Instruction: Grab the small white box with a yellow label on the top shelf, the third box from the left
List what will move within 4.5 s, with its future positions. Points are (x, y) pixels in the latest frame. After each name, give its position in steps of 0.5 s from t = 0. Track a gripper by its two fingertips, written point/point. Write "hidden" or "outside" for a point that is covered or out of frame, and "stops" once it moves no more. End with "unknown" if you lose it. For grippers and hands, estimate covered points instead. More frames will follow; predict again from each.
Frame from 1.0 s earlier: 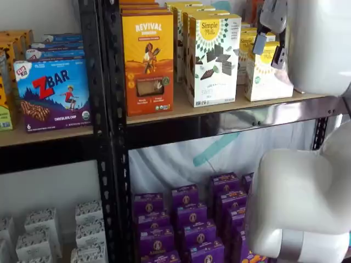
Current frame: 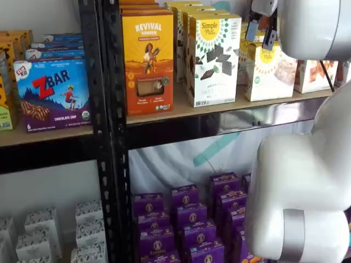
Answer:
robot gripper: (250, 40)/(267, 50) (249, 39)/(265, 52) (250, 42)/(266, 56) (252, 48)/(268, 61) (254, 53)/(270, 66) (254, 56)/(267, 68) (256, 59)/(265, 68) (257, 61)/(262, 67) stops

